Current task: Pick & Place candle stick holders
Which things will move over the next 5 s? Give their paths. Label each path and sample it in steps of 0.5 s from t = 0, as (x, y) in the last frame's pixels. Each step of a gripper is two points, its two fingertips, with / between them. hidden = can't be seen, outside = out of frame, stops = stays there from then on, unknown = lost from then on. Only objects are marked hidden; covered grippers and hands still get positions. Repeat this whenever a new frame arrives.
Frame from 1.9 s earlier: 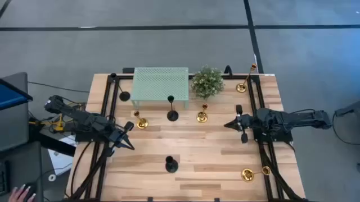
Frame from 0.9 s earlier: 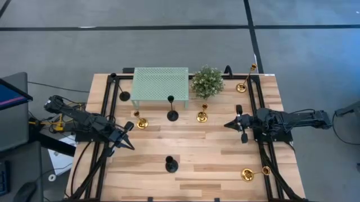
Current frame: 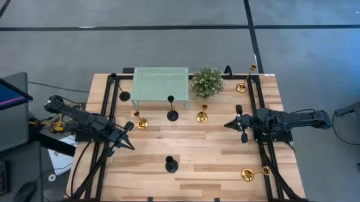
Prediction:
robot's left gripper: (134, 150)/(134, 150) (134, 150)/(134, 150) (134, 150)/(134, 150) (134, 150)/(134, 150) (134, 150)/(134, 150) (134, 150)/(134, 150) (134, 149)/(134, 150) (140, 129)/(140, 129) (141, 128)/(141, 128) (141, 125)/(141, 125) (130, 107)/(130, 107)
robot's right gripper: (224, 126)/(224, 126) (224, 126)/(224, 126) (224, 126)/(224, 126) (224, 126)/(224, 126) (224, 125)/(224, 125) (224, 125)/(224, 125) (224, 125)/(224, 125) (224, 123)/(224, 123) (224, 120)/(224, 120) stops

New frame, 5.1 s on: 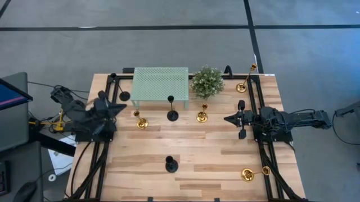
robot's left gripper: (127, 104)/(127, 104) (129, 105)/(129, 105) (136, 112)/(136, 112) (135, 107)/(135, 107) (128, 97)/(128, 97) (123, 90)/(123, 90) (118, 84)/(118, 84) (123, 88)/(123, 88) (138, 110)/(138, 110) (146, 91)/(146, 92) (126, 72)/(126, 72)

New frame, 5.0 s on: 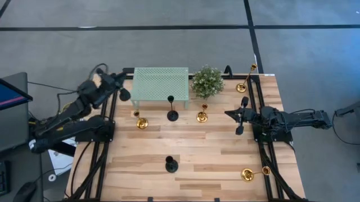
robot's left gripper: (126, 72)/(126, 72) (109, 81)/(109, 81) (114, 84)/(114, 84) (115, 83)/(115, 83) (113, 81)/(116, 83) (109, 80)/(116, 83) (109, 80)/(115, 83) (110, 81)/(115, 83) (114, 81)/(119, 84) (115, 82)/(119, 84) (121, 85)/(123, 86)

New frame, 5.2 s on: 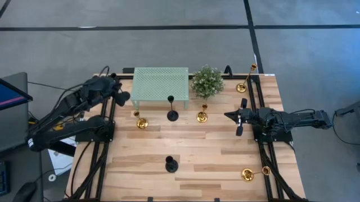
robot's left gripper: (121, 84)/(121, 84) (122, 94)/(122, 94) (121, 98)/(121, 98) (120, 98)/(120, 98) (117, 93)/(117, 94) (111, 87)/(112, 87) (113, 86)/(114, 86) (110, 84)/(117, 87) (112, 84)/(120, 88) (114, 84)/(121, 87) (118, 83)/(121, 84)

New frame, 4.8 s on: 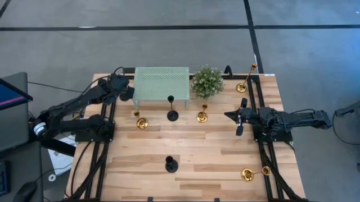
tall black candlestick holder: (120, 88) (119, 87) (115, 84) (109, 76) (112, 67) (126, 65) (140, 62) (142, 62) stops
robot's left gripper: (117, 83)/(122, 85) (120, 83)/(120, 83) (116, 81)/(116, 81) (112, 75)/(113, 76) (124, 63)/(125, 63) (136, 60)/(136, 60) (142, 59)/(142, 59) (143, 60)/(143, 60) (143, 60)/(144, 60) (143, 62)/(144, 62) (139, 57)/(144, 60)

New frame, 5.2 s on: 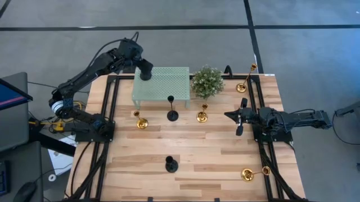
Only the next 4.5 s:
robot's left gripper: (141, 58)/(147, 62) (141, 58)/(149, 64) (140, 58)/(150, 64) (135, 55)/(146, 62) (134, 66)/(142, 74) (140, 93)/(135, 105) (148, 98)/(146, 104) (151, 109)/(150, 110) (150, 107)/(150, 108) (127, 110)/(127, 110)

